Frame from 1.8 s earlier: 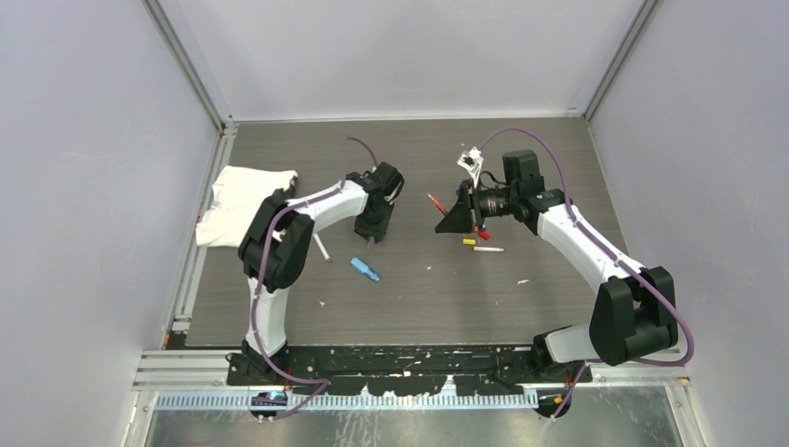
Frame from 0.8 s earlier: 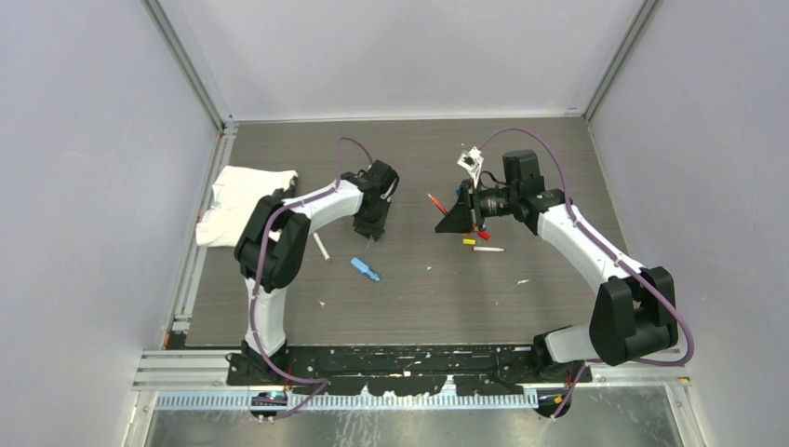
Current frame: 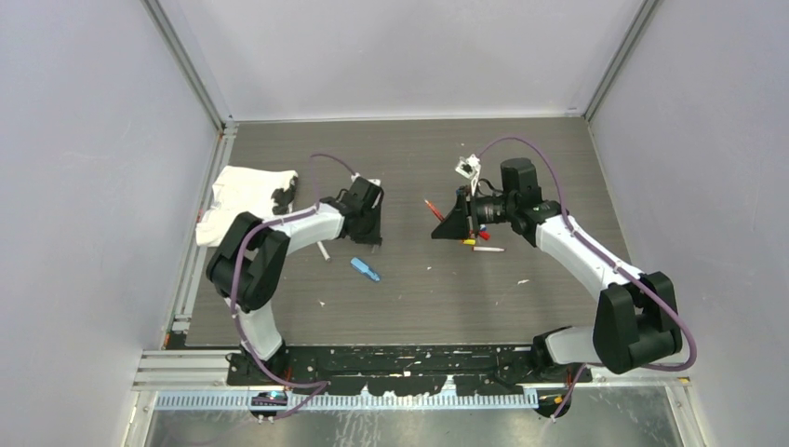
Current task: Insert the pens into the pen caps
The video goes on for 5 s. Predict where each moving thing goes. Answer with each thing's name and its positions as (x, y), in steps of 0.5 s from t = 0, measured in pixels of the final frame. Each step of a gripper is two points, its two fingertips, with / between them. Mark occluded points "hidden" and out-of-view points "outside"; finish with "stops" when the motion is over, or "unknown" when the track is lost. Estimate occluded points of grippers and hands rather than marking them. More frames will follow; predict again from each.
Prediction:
red pen: (441, 217) (428, 233) (415, 248) (403, 261) stops
robot's right gripper: (432, 235)/(433, 233) (415, 254)/(416, 252) (407, 268)/(408, 266) (398, 275)/(400, 274) stops

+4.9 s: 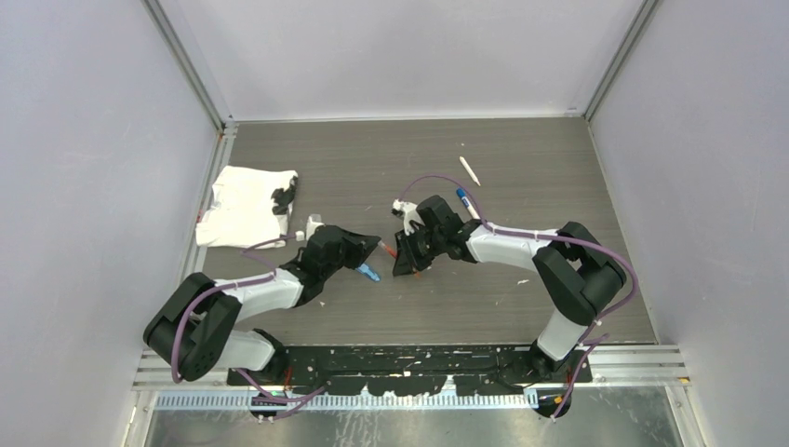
red pen: (399, 259) (403, 258) (407, 255) (412, 251) (415, 241) (421, 225) (428, 223) (432, 225) (435, 226) (435, 226) (438, 232)
clear pen cap: (378, 243) (382, 242) (386, 239) (391, 234) (394, 221) (399, 203) (406, 201) (411, 202) (414, 202) (415, 203) (423, 208)
robot's left gripper: (377, 242)/(378, 239) (379, 241)/(380, 239) (381, 238)/(382, 236) (390, 233)/(390, 231) (398, 231)/(401, 226) (388, 229)/(398, 222) (381, 203)/(398, 204) (397, 204)/(413, 198) (402, 197)/(417, 192) (411, 195)/(415, 194) (426, 199)/(429, 198)
robot's right gripper: (395, 272)/(397, 270) (397, 271)/(399, 270) (399, 269)/(401, 268) (405, 264)/(406, 262) (403, 254)/(404, 253) (408, 240)/(408, 238) (416, 234)/(416, 232) (417, 235)/(417, 232) (417, 236)/(417, 233) (418, 237)/(418, 235) (422, 242)/(422, 239)

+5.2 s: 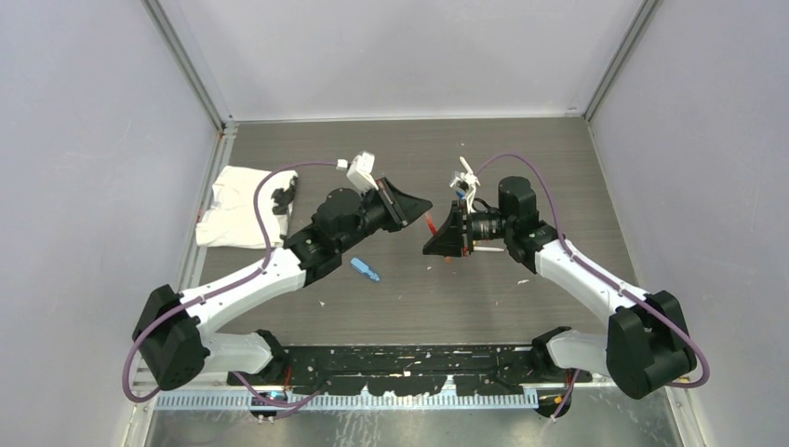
red pen: (439, 238) (439, 249) (441, 248) (441, 249) (434, 237) (432, 232) (434, 231) (434, 231) (440, 231) (449, 241) (454, 244)
clear pen cap: (428, 214) (435, 223) (428, 225) (429, 226) (412, 215) (408, 209) (410, 207) (411, 206) (421, 204) (441, 209) (450, 211)
robot's left gripper: (429, 207)/(432, 207) (441, 219)/(443, 220) (428, 222)/(431, 221) (431, 224)/(434, 223) (412, 232)/(418, 232) (384, 234)/(402, 238) (403, 216)/(420, 213) (412, 206)/(418, 204) (425, 205)/(427, 205) (448, 218)/(450, 218) (455, 221)/(457, 221)

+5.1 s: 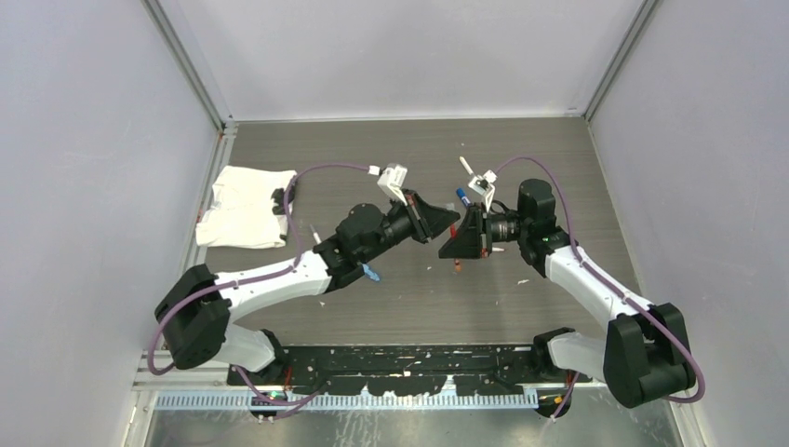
red pen: (455, 243) (459, 245) (453, 235) (450, 226) (447, 223) (446, 222) (400, 221) (344, 251) (335, 254) (340, 243) (340, 243)
clear pen cap: (451, 211) (456, 212) (439, 207) (437, 198) (434, 194) (434, 194) (386, 196) (332, 227) hidden (333, 223) (333, 223)
robot's left gripper: (459, 221)/(461, 221) (464, 223)/(466, 224) (444, 227)/(448, 227) (436, 232)/(448, 236) (429, 217)/(442, 219) (442, 206)/(444, 206) (399, 205)/(401, 205) (335, 240)/(337, 239) (323, 239)/(326, 237) (320, 231)/(326, 227) (330, 224)/(339, 220)
robot's right gripper: (439, 250)/(439, 248) (443, 250)/(443, 248) (437, 247)/(437, 244) (433, 236)/(433, 234) (430, 229)/(430, 227) (429, 230)/(430, 228) (431, 236)/(433, 221) (440, 247)/(443, 230) (441, 249)/(444, 231) (443, 248)/(447, 230) (455, 240)/(460, 222)

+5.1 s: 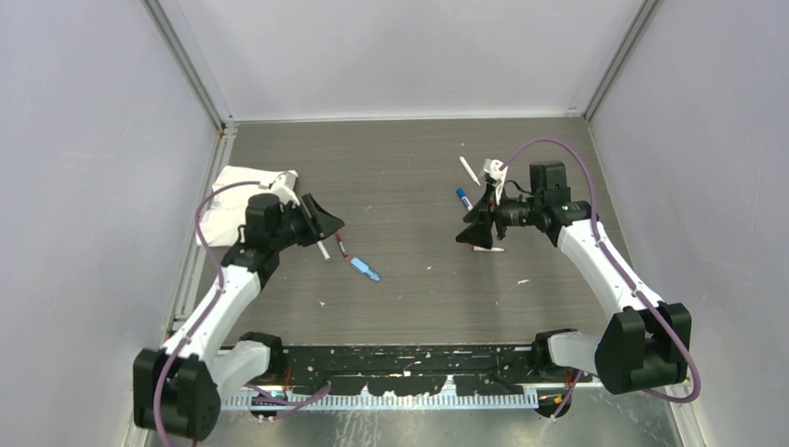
light blue highlighter: (365, 269) (365, 269) (365, 269) (365, 269) (370, 259) (380, 242) (379, 241) (368, 244) (358, 243) stops
robot's left gripper: (330, 227)/(342, 222) (327, 239)/(346, 232) (351, 268)/(367, 267) (356, 275)/(358, 275) (362, 272)/(365, 274) (371, 237)/(377, 238) (391, 231)/(399, 231) (386, 242)/(394, 241) (358, 229)/(366, 229) (346, 237)/(371, 241) (347, 246)/(369, 250)
robot's right gripper: (457, 238)/(463, 220) (467, 232)/(476, 215) (466, 237)/(474, 221) (466, 239)/(473, 222) (466, 240)/(472, 224) (466, 241)/(472, 225) (466, 241)/(472, 225) (465, 242)/(471, 225) (465, 242)/(471, 225) (472, 237)/(481, 220) (474, 215)/(488, 206)

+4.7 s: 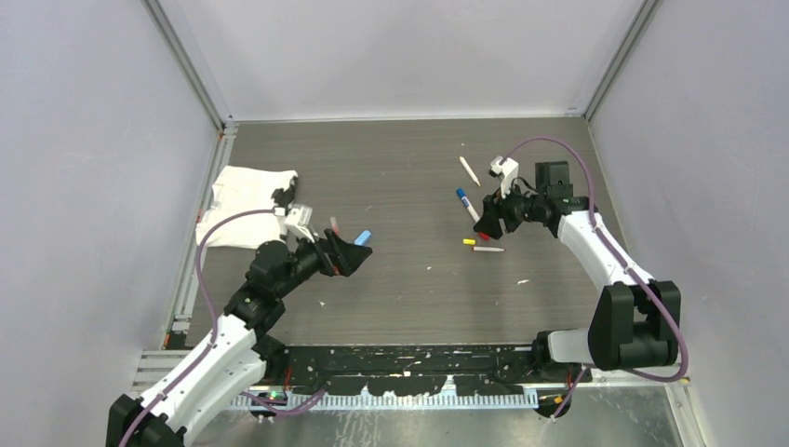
white marker with blue cap: (471, 210) (471, 210) (470, 210) (466, 211) (451, 220) (431, 227) (407, 233) (389, 236) (395, 235) (395, 235) (389, 236)
robot's right gripper: (475, 228)/(488, 215) (466, 217)/(479, 210) (467, 212)/(477, 207) (467, 216)/(471, 214) (453, 224)/(455, 221) (445, 238)/(445, 235) (397, 238)/(401, 237) (378, 237)/(391, 239) (436, 190)/(447, 185) (467, 177)/(481, 173) (468, 177)/(477, 175)

